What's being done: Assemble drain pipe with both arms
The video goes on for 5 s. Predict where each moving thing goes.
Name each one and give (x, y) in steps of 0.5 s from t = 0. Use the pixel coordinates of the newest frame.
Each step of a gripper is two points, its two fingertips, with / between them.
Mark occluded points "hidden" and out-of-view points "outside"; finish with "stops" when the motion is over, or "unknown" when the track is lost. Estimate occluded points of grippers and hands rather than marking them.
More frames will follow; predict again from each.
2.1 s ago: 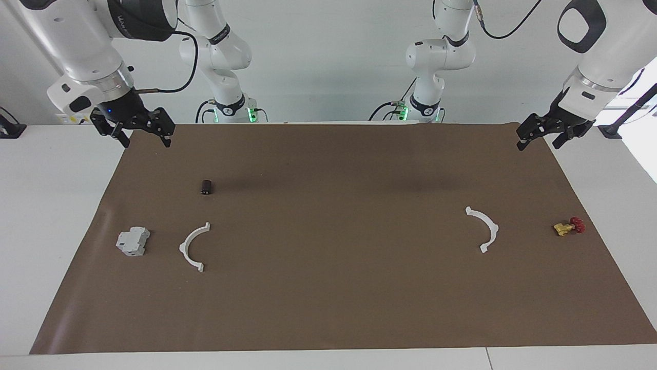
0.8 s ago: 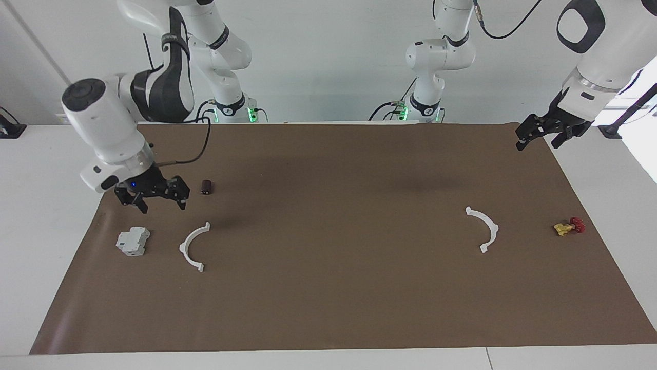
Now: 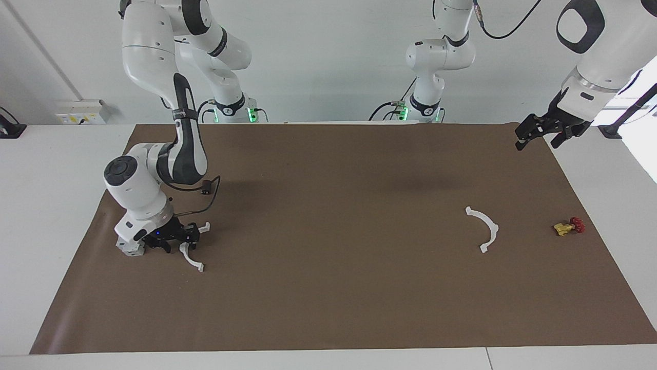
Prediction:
white half-ring pipe clamp: (194, 247) (194, 244) (232, 235) (306, 223) (297, 228) (302, 224) (311, 219) (322, 215) stops
white half-ring pipe clamp: (483, 229) (483, 229) (483, 229) (483, 229) (483, 229) (483, 229) (483, 229) (483, 229) (480, 227) (473, 223) (437, 222)
robot's left gripper: (521, 147)/(554, 145) (521, 147)/(554, 145) (521, 148)/(554, 145) (520, 147)/(553, 145) (517, 172)/(549, 170) (508, 205)/(537, 202) (495, 222)/(524, 220) (485, 228)/(509, 227) (492, 230)/(498, 230) (484, 225)/(490, 225) (446, 223)/(453, 223)
robot's right gripper: (169, 251)/(193, 247) (181, 248)/(187, 247) (216, 239)/(223, 238) (292, 225)/(298, 225) (284, 230)/(290, 230) (289, 226)/(295, 226) (298, 222)/(304, 222) (309, 220)/(315, 219) (312, 220)/(318, 220) (311, 222)/(318, 222) (302, 223)/(322, 222)

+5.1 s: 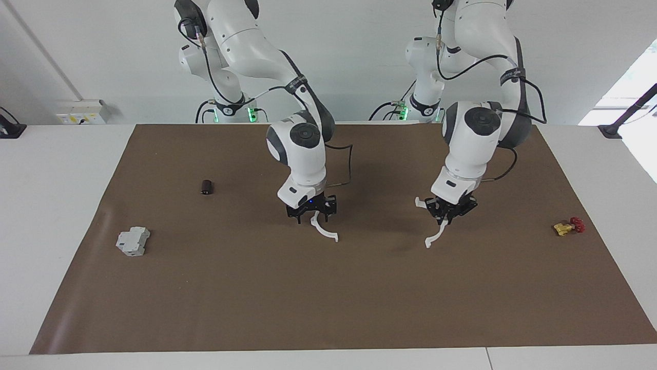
white half-ring pipe clamp: (432, 222) (398, 225) (366, 226) (354, 222) (349, 220) stops
robot's left gripper: (440, 223)/(447, 223) (394, 229)/(400, 229) (374, 227)/(380, 227) (360, 220)/(366, 220) (357, 221)/(363, 221) (353, 221)/(359, 220) (350, 218)/(356, 217) (352, 221)/(358, 220) (353, 221)/(359, 221) (352, 222)/(358, 221) (347, 221)/(363, 220)
robot's right gripper: (301, 223)/(324, 221) (236, 185)/(271, 188) (174, 134)/(212, 136) (176, 139)/(212, 141) (172, 140)/(208, 141) stops

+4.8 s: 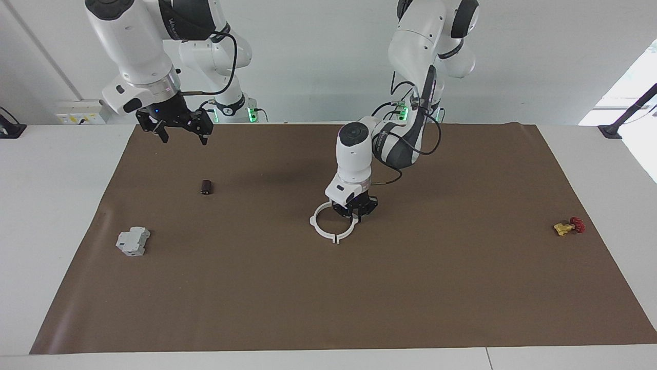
robot's left gripper: (352, 222)/(358, 221) (352, 223)/(372, 221) (366, 231)/(386, 228) (369, 229)/(373, 228) (368, 227)/(368, 227) (360, 224)/(364, 223) (350, 222)/(375, 220) (389, 225)/(417, 219) (456, 215)/(486, 209) (498, 182)/(530, 178) (526, 159)/(558, 156)

